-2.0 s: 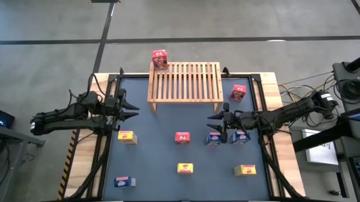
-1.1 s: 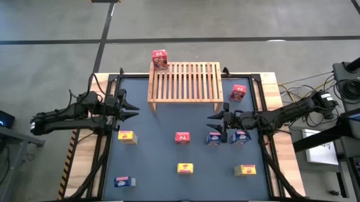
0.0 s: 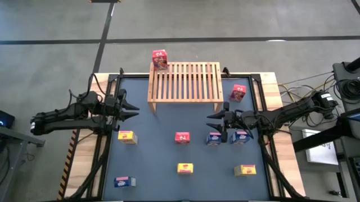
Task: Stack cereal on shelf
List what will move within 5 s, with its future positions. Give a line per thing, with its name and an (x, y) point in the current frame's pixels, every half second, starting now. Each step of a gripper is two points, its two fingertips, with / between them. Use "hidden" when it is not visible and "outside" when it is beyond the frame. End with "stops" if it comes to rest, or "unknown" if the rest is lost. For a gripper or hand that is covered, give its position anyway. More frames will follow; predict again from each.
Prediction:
robot's left gripper: (140, 110)/(139, 113) (140, 110)/(139, 113) (140, 110)/(139, 113) (140, 110)/(140, 113) (141, 111)/(141, 114) (142, 111)/(142, 114) (145, 112)/(144, 115) (147, 111)/(147, 114) (139, 108)/(139, 111) (136, 108)/(135, 111) (136, 104)/(136, 107)
robot's right gripper: (206, 124)/(207, 118) (202, 132)/(202, 126) (193, 142)/(192, 132) (191, 145)/(190, 134) (186, 144)/(187, 132) (186, 140)/(186, 128) (185, 140)/(185, 128) (184, 141)/(185, 129) stops

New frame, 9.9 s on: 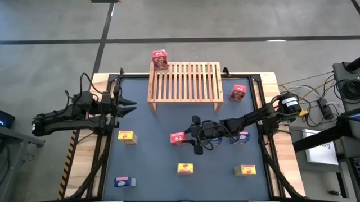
red cereal box: (178, 139) (175, 138) (175, 138) (170, 131) (166, 123) (165, 106) (164, 88) (160, 78) (159, 76) (160, 75) (160, 74)
robot's left gripper: (137, 104)/(137, 107) (137, 104)/(137, 107) (137, 104)/(137, 107) (137, 104)/(137, 107) (137, 104)/(137, 107) (129, 92)/(130, 95) stops
robot's right gripper: (181, 140)/(181, 134) (178, 140)/(178, 133) (178, 140)/(178, 133) (177, 138)/(176, 131) (169, 125)/(169, 118) (169, 96)/(170, 89) (171, 76)/(172, 69) (164, 78)/(165, 72) (162, 75)/(163, 69) stops

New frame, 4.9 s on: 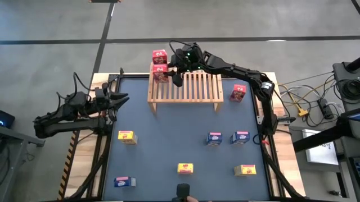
robot's right gripper: (164, 73)/(165, 68) (164, 74)/(165, 68) (164, 76)/(166, 67) (175, 73)/(177, 64) (202, 70)/(205, 62) (220, 75)/(225, 67) (225, 81)/(230, 75) (228, 85)/(233, 78) (235, 87)/(240, 78) stops

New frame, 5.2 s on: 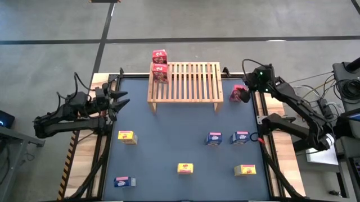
red cereal box: (238, 93) (238, 93) (237, 93) (239, 85) (235, 80) (224, 78) (211, 81) (195, 89) (179, 98) stops
robot's left gripper: (129, 93)/(130, 99) (129, 94)/(130, 100) (129, 95)/(130, 101) (129, 95)/(130, 101) (129, 94)/(131, 101) (134, 96)/(136, 104) (141, 92)/(144, 103) (151, 90)/(154, 101) (164, 89)/(167, 101) (172, 91)/(175, 105) (176, 95)/(179, 106)
robot's right gripper: (237, 87)/(241, 79) (235, 91)/(239, 83) (236, 92)/(239, 86) (237, 86)/(238, 83) (238, 76)/(240, 72) (230, 76)/(231, 72) (214, 81)/(213, 76) (193, 90)/(192, 85) (182, 97)/(181, 92) stops

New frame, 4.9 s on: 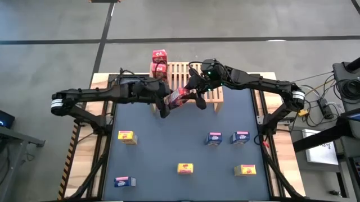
red cereal box: (177, 98) (177, 98) (172, 98) (158, 91) (154, 89) (165, 93) (172, 93) (172, 93) (169, 93) (162, 91) (157, 90)
robot's left gripper: (176, 94)/(178, 106) (175, 97)/(177, 103) (170, 96)/(171, 103) (156, 87)/(157, 94) (152, 85)/(152, 92) (164, 89)/(163, 96) (172, 89)/(171, 96) (172, 92)/(172, 98) (173, 93)/(172, 100) (168, 93)/(168, 99) (158, 86)/(159, 92)
robot's right gripper: (182, 98)/(181, 93) (182, 99)/(180, 93) (188, 100)/(185, 89) (199, 108)/(196, 96) (204, 105)/(202, 93) (184, 103)/(182, 92) (182, 103)/(181, 93) (184, 101)/(183, 92) (179, 99)/(178, 90) (182, 99)/(181, 90) (195, 98)/(194, 89)

